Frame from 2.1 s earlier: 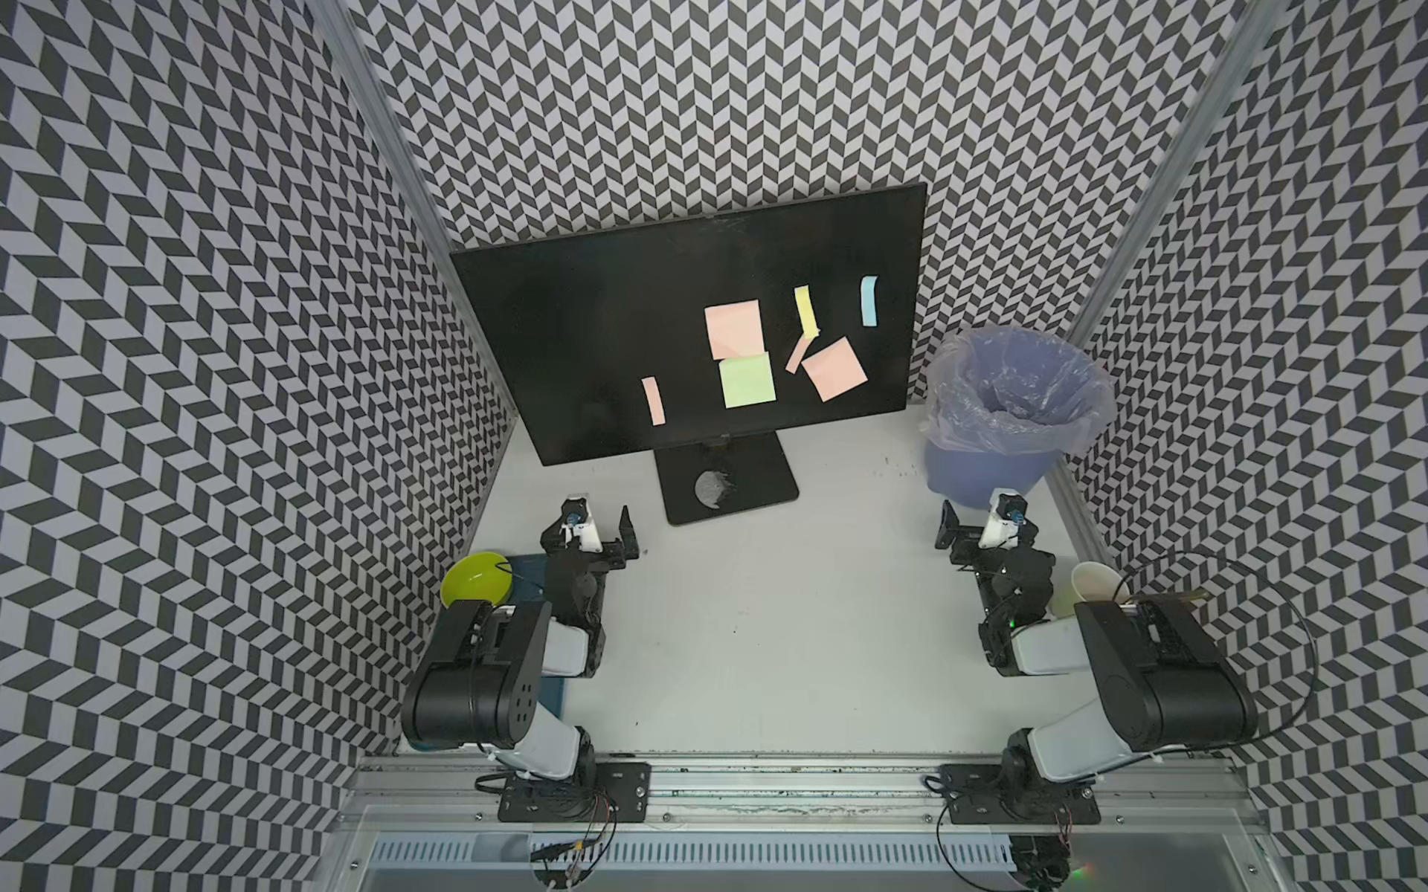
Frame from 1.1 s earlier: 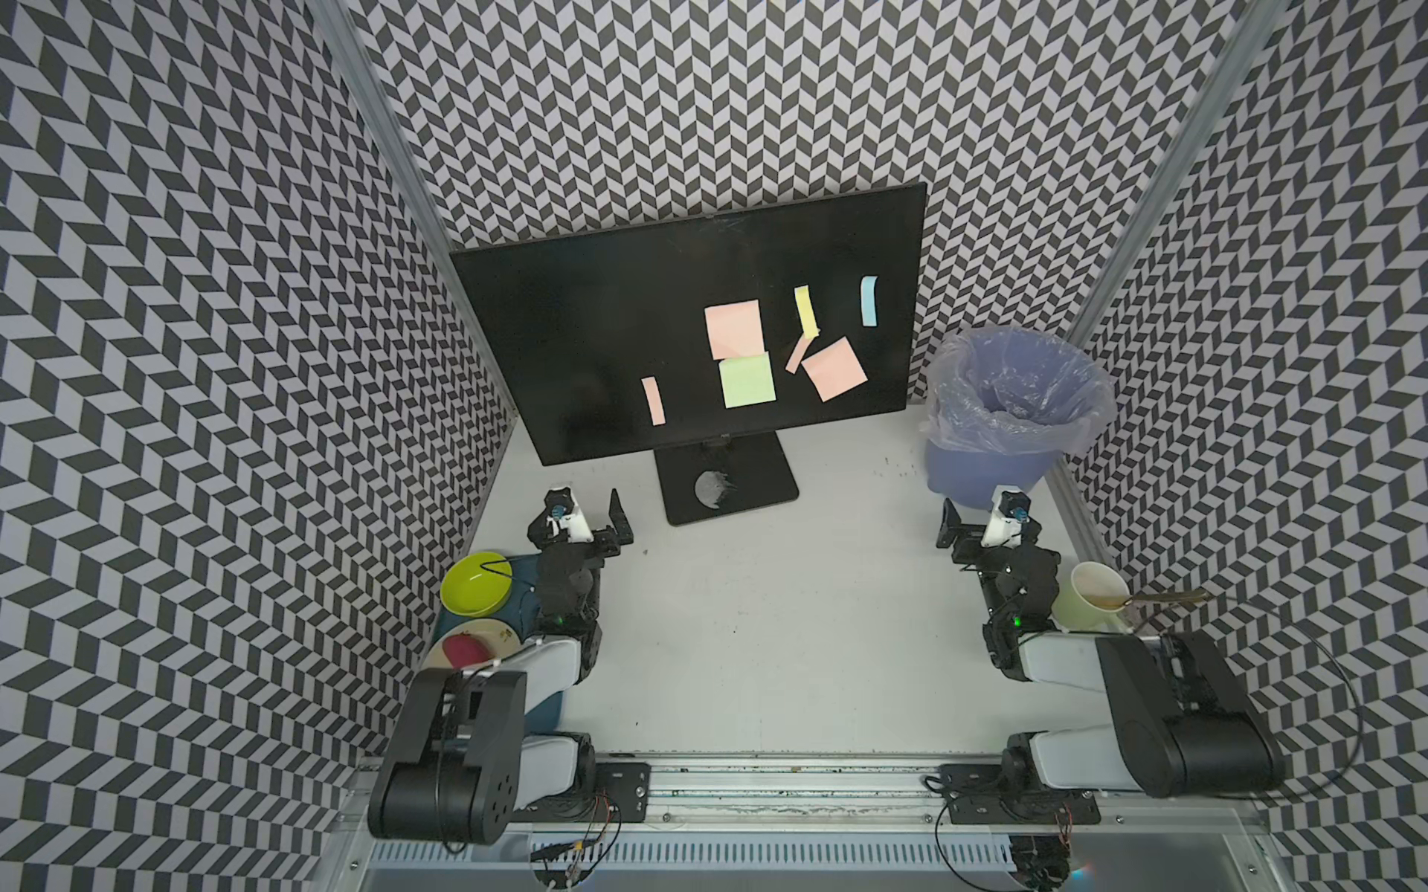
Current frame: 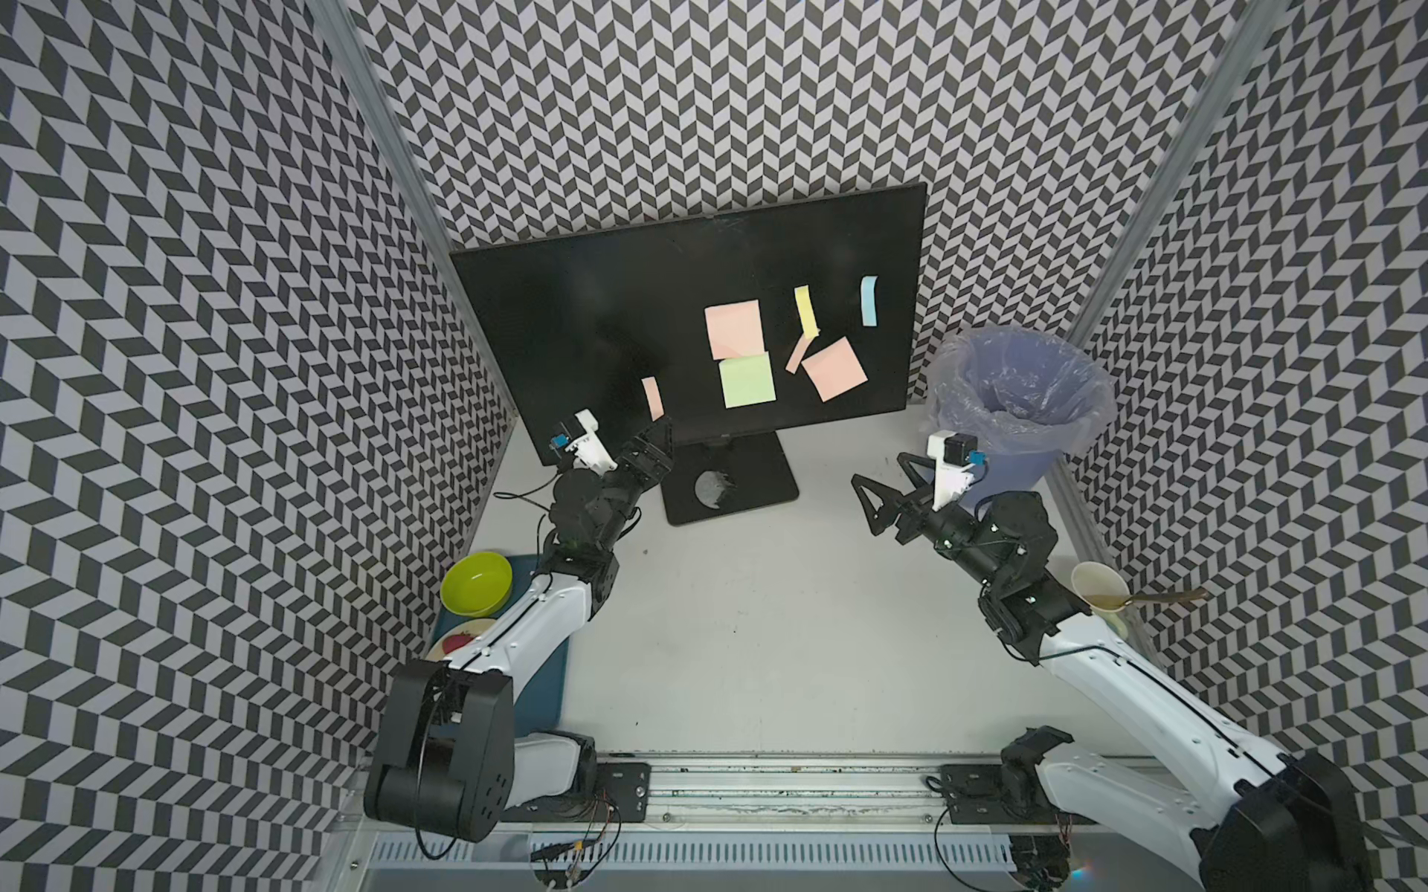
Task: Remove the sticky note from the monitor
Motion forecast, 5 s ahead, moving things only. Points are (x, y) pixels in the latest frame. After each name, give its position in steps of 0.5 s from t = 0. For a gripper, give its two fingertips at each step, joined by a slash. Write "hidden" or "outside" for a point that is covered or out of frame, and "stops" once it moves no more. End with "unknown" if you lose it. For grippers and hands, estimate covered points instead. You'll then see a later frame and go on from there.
narrow pink sticky note: (654, 401) (654, 401) (654, 401) (654, 401) (654, 401) (654, 401) (654, 401) (696, 417) (749, 438) (802, 458) (823, 461)
robot's left gripper: (645, 435)/(669, 418) (652, 421)/(667, 408) (658, 420)/(666, 411) (659, 422)/(668, 413) (659, 426)/(669, 415) (663, 412)/(668, 406) (666, 407)/(666, 407) (694, 425)/(694, 425) (799, 477)/(799, 477) (809, 483)/(809, 483) (809, 484)/(809, 484)
robot's right gripper: (852, 478)/(896, 458) (852, 478)/(896, 458) (851, 479)/(894, 459) (850, 480)/(893, 460) (850, 481)/(892, 460) (850, 482)/(892, 461) (850, 482)/(892, 461) (841, 479)/(874, 456) (808, 480)/(817, 459) (804, 477)/(804, 465) (803, 471)/(803, 470)

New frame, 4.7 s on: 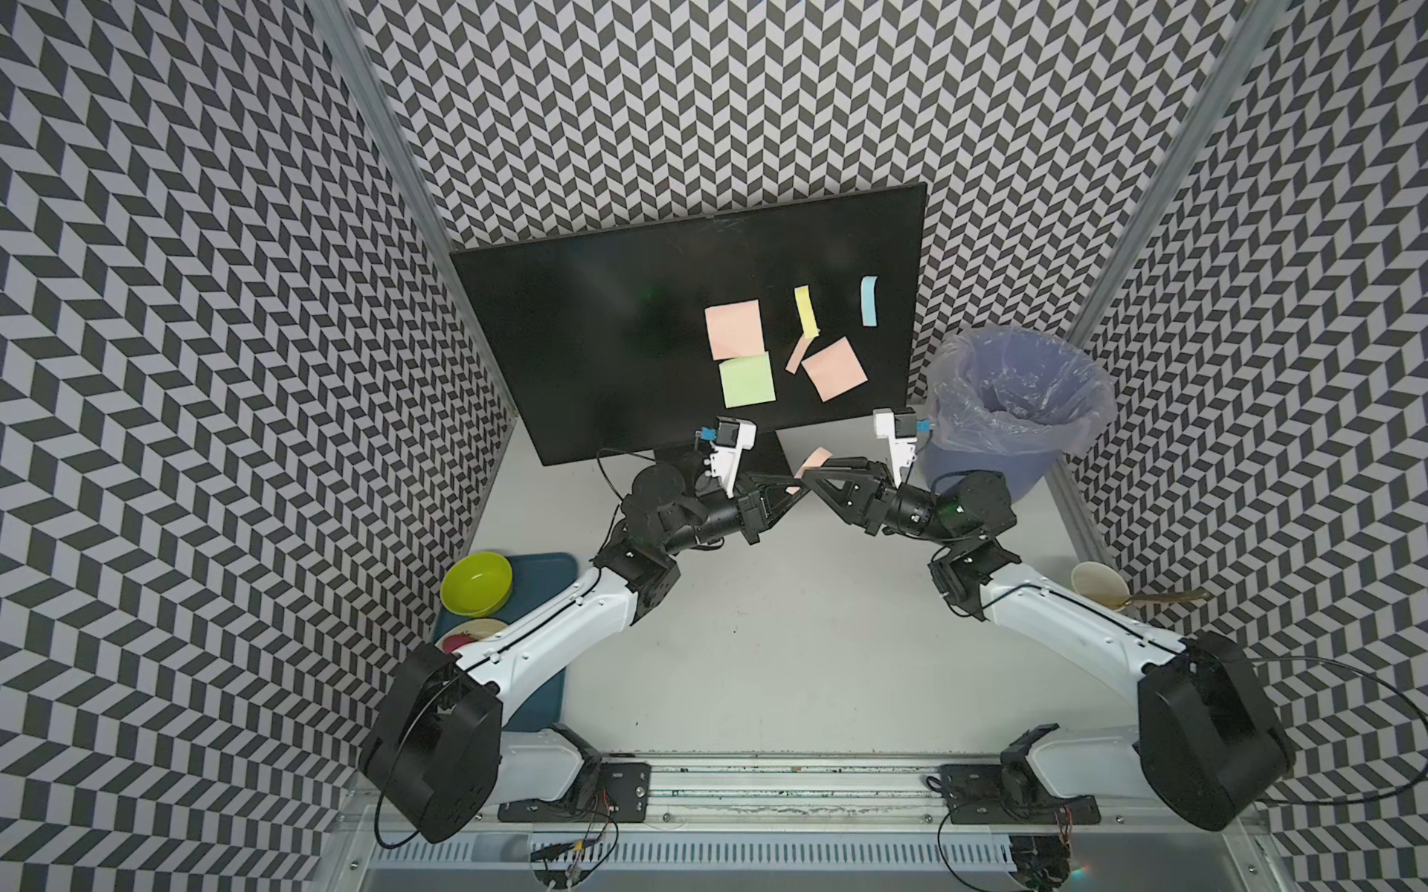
narrow pink sticky note: (812, 464) (830, 459) (933, 405) hidden hidden hidden hidden hidden hidden (984, 377) (911, 399)
robot's left gripper: (809, 483)/(809, 484) (802, 480)/(815, 491) (774, 464)/(807, 485) (746, 450)/(785, 466) (715, 444)/(753, 452) (711, 445)/(748, 452) (715, 450)/(751, 455) (716, 451)/(752, 456) (707, 432)/(743, 435) (703, 429)/(736, 428) (714, 421)/(736, 410)
robot's right gripper: (803, 475)/(803, 466) (806, 467)/(806, 466) (944, 400)/(945, 400) (1023, 320)/(1027, 321) (990, 341)/(1035, 345) (958, 387)/(1010, 383) (967, 414)/(1024, 411) (997, 418)/(1063, 418) (981, 391)/(1042, 388) (936, 383)/(978, 373) (873, 417)/(898, 399)

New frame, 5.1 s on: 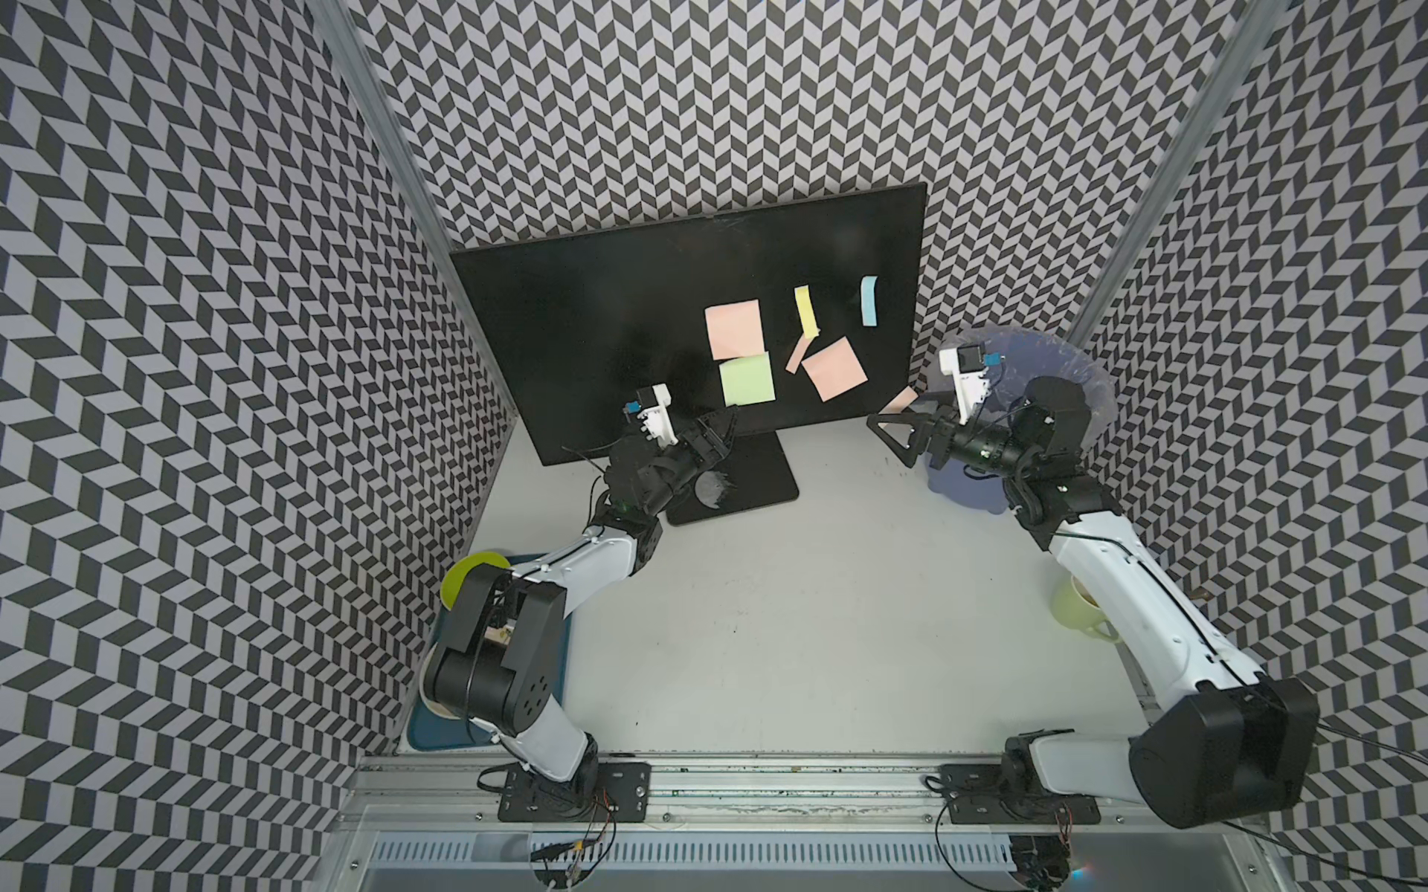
narrow pink sticky note: (897, 404) (893, 407) (885, 413) (862, 422) (839, 429) (836, 436) hidden hidden hidden hidden hidden
green square sticky note: (747, 379) (747, 379) (747, 377) (746, 380) (781, 414) (808, 439) (805, 449) (805, 454) (869, 422) (1004, 355) hidden
robot's left gripper: (720, 420)/(740, 409) (738, 403)/(748, 395) (747, 395)/(747, 395) (745, 396)/(745, 396) (774, 433)/(774, 433) (801, 458)/(801, 458) (807, 461)/(807, 461) (807, 460)/(807, 460) (798, 457)/(807, 458) (789, 455)/(803, 459) (770, 450)/(787, 454)
robot's right gripper: (868, 420)/(892, 401) (866, 424)/(888, 406) (861, 430)/(881, 412) (847, 436)/(862, 417) (826, 444)/(833, 429) (814, 450)/(814, 435) (811, 450)/(810, 442) (808, 452)/(809, 451) (854, 423)/(854, 423) (1038, 339)/(1040, 339) (1002, 345)/(1058, 352)

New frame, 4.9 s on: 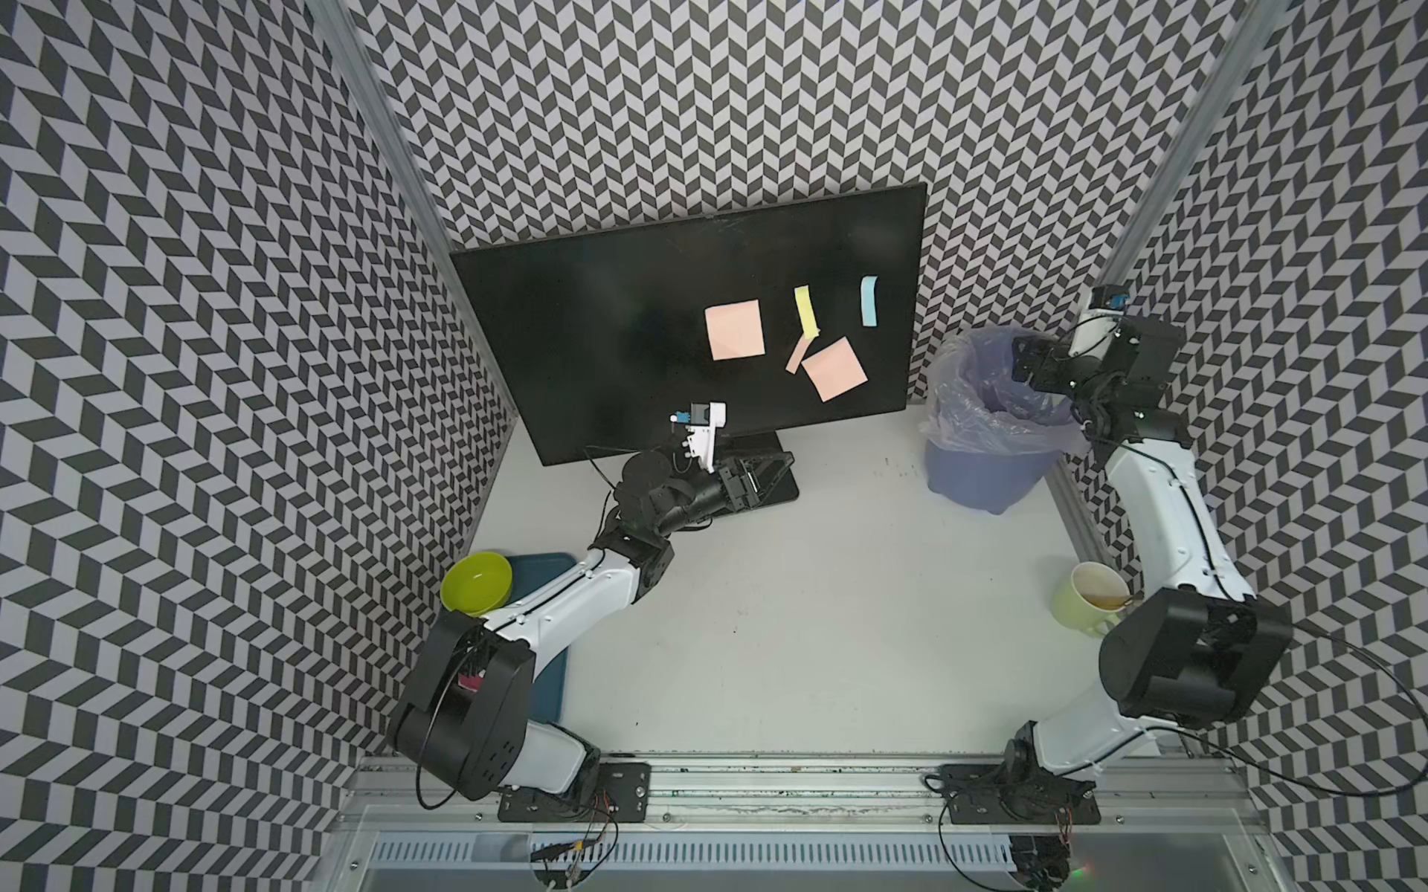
pink square sticky note: (734, 330) (734, 330) (734, 330) (734, 330) (734, 330) (740, 338) (748, 349) (755, 359) (775, 373) (799, 388) (866, 368)
robot's left gripper: (774, 452)/(791, 456) (759, 446)/(778, 449) (748, 437)/(769, 439) (737, 392)/(753, 388) (736, 369)/(745, 360) (730, 345)/(732, 341) (732, 351)/(732, 351) (742, 373)/(742, 373) (778, 404)/(778, 404) stops
robot's right gripper: (1014, 340)/(1068, 347) (947, 386)/(993, 386) (963, 392)/(1016, 392) (905, 413)/(939, 406) (867, 431)/(892, 425) (866, 430)/(889, 424) (847, 437)/(867, 427) (810, 443)/(822, 434) (800, 430)/(798, 425) (793, 420)/(793, 420) (855, 395)/(855, 395)

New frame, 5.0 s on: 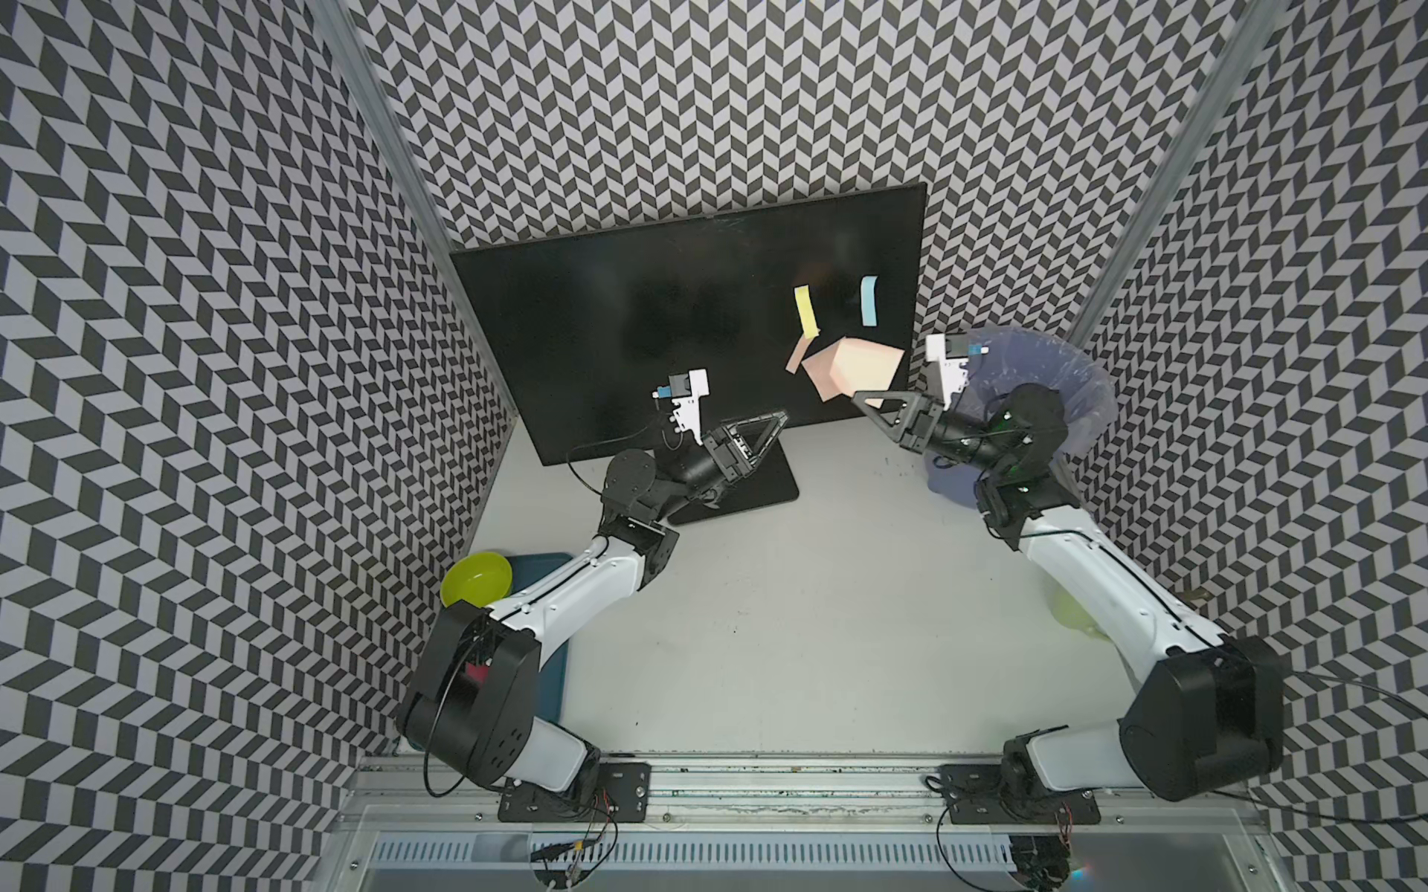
pink square sticky note: (866, 368) (1049, 343) hidden hidden hidden hidden hidden hidden hidden hidden hidden
narrow pink sticky note: (799, 350) (799, 350) (799, 350) (799, 350) (799, 350) (799, 350) (795, 355) (800, 378) (813, 405) (827, 414) (832, 420)
robot's left gripper: (778, 411)/(785, 413) (764, 415)/(779, 418) (763, 416)/(782, 418) (776, 405)/(794, 398) (779, 363)/(801, 356) (797, 364)/(808, 362) (800, 368)/(800, 368) (789, 404)/(789, 404) (818, 431)/(818, 431) (829, 438)/(829, 438) (833, 442)/(833, 442)
robot's right gripper: (855, 395)/(855, 395) (1024, 368)/(1025, 368) (1022, 366)/(1061, 381) (953, 379)/(996, 383) (892, 416)/(923, 413) (890, 414)/(920, 409) (890, 417)/(919, 412) (867, 436)/(886, 430) (826, 439)/(828, 434) (824, 429)/(823, 427) (824, 425)/(824, 424)

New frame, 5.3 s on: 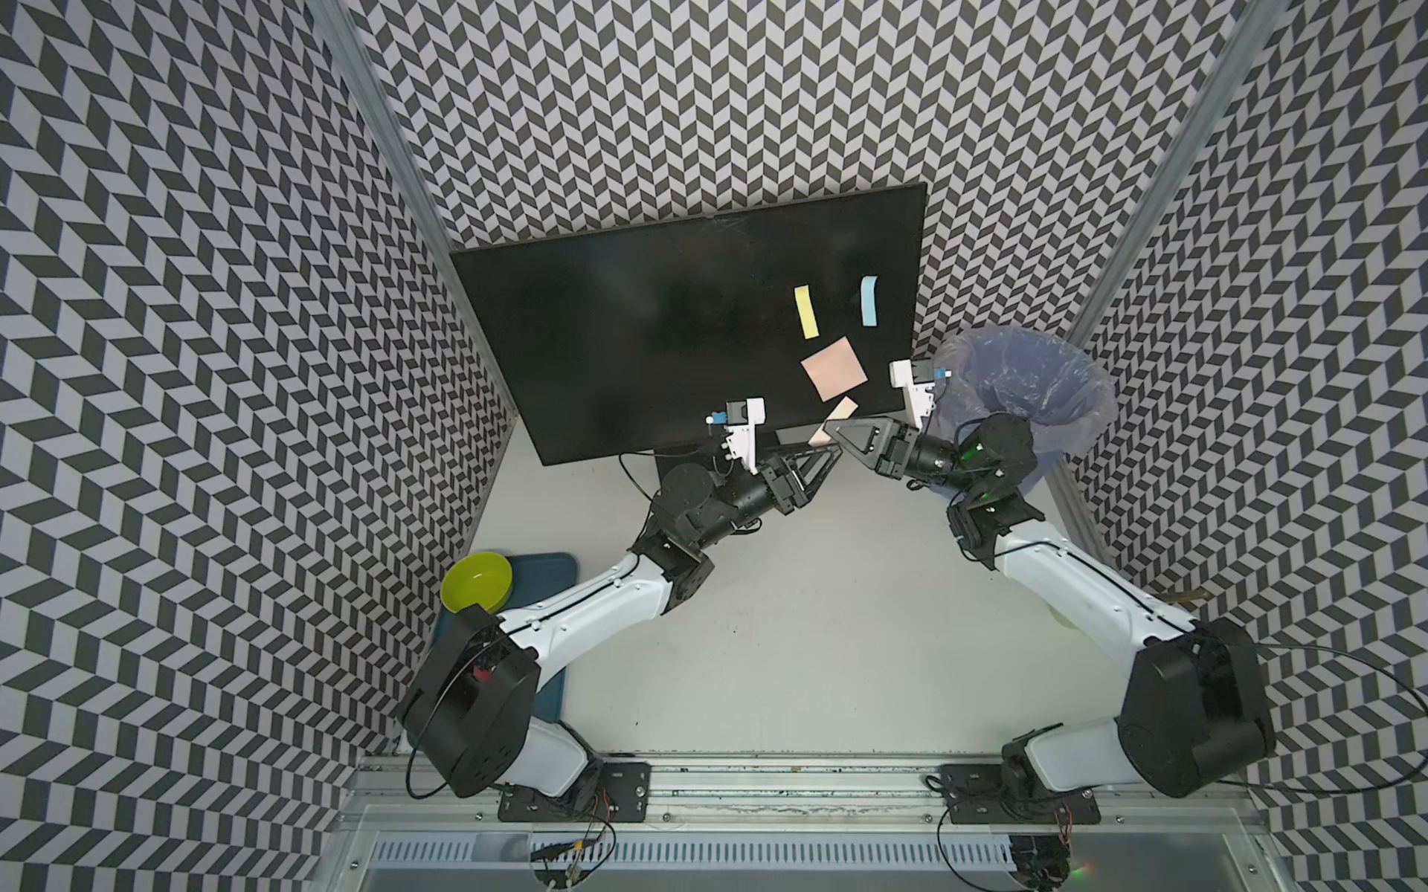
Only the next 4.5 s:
robot's left gripper: (826, 444)/(840, 449) (798, 439)/(821, 446) (786, 437)/(811, 443) (777, 439)/(802, 443) (774, 440)/(799, 444) (773, 443)/(797, 447) (766, 440)/(791, 444) (753, 440)/(782, 446) (744, 438)/(776, 445) (740, 438)/(772, 446)
robot's right gripper: (828, 423)/(827, 423) (976, 372)/(978, 373) (1002, 366)/(1035, 373) (973, 381)/(1024, 385) (949, 398)/(1001, 399) (965, 395)/(1022, 397) (878, 391)/(912, 388) (830, 396)/(855, 400) (830, 384)/(844, 388) (835, 385)/(836, 385)

